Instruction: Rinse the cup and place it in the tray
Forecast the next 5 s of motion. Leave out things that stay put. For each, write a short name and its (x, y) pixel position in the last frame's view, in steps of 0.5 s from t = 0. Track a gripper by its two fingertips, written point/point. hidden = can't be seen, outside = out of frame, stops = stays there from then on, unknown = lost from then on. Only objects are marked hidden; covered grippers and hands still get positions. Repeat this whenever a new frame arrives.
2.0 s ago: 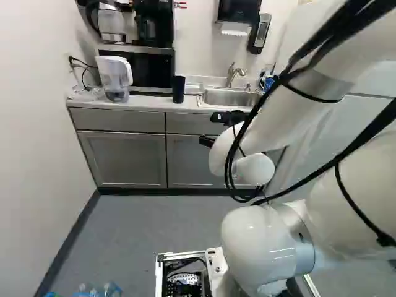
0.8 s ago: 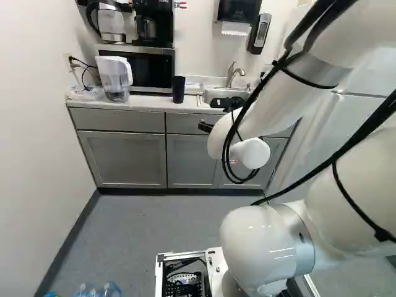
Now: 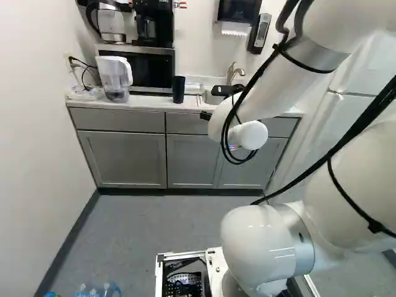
black robot gripper: (201, 115)/(239, 118) (203, 111)/(241, 113) (205, 106)/(242, 109) (205, 100)/(243, 103) (206, 93)/(244, 96) (207, 87)/(244, 90) (207, 81)/(245, 84) (207, 75)/(246, 78) (207, 72)/(246, 75) (207, 69)/(246, 72) (207, 69)/(246, 71)

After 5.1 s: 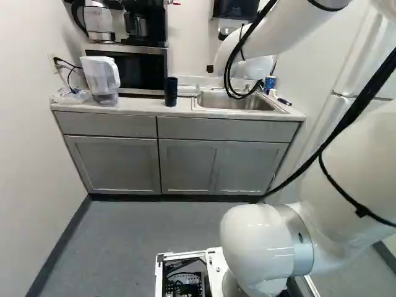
dark blue cup: (171, 92) (164, 93) (162, 95) (165, 96) (161, 97) (158, 98) (157, 99) (156, 99) (152, 100) stops

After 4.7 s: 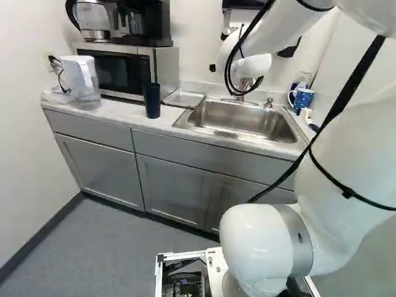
black robot gripper: (210, 68)/(247, 71) (215, 68)/(249, 71) (217, 68)/(250, 70) (220, 67)/(251, 70) (221, 66)/(251, 68) (221, 62)/(252, 64) (221, 62)/(252, 64) (217, 62)/(249, 64) (212, 67)/(245, 70) (208, 72)/(242, 75) (209, 81)/(243, 83)

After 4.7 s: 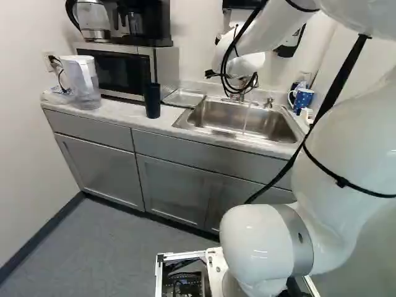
black robot gripper: (206, 74)/(241, 77) (210, 85)/(245, 88) (215, 95)/(249, 99) (223, 101)/(257, 105) (230, 102)/(264, 105) (231, 102)/(265, 106) (223, 102)/(258, 106) (213, 102)/(248, 106) (203, 102)/(238, 106) (193, 103)/(228, 106) (182, 103)/(218, 107)

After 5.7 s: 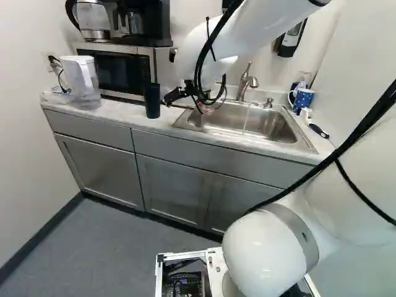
black robot gripper: (167, 105)/(202, 108) (156, 105)/(191, 108) (146, 106)/(182, 109) (142, 105)/(178, 108) (142, 104)/(177, 107) (140, 100)/(176, 103) (139, 96)/(174, 99) (137, 92)/(172, 95) (135, 93)/(171, 96) (134, 95)/(169, 98) (134, 97)/(169, 100)

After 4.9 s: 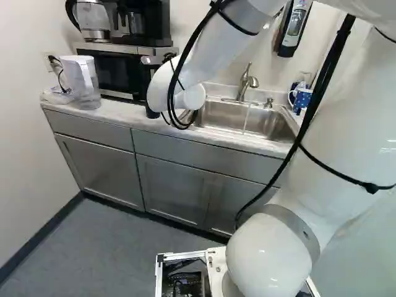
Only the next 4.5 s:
dark blue cup: (152, 100) (152, 100) (152, 100) (152, 100) (154, 99) (163, 90) (174, 82) (185, 79) (195, 79) (205, 80)
black robot gripper: (134, 97)/(169, 100) (134, 100)/(169, 103) (135, 100)/(168, 103) (137, 100)/(167, 103) (144, 98)/(165, 100) (153, 88)/(174, 91) (164, 80)/(185, 83) (174, 78)/(195, 80) (184, 77)/(205, 80) (194, 77)/(215, 80)

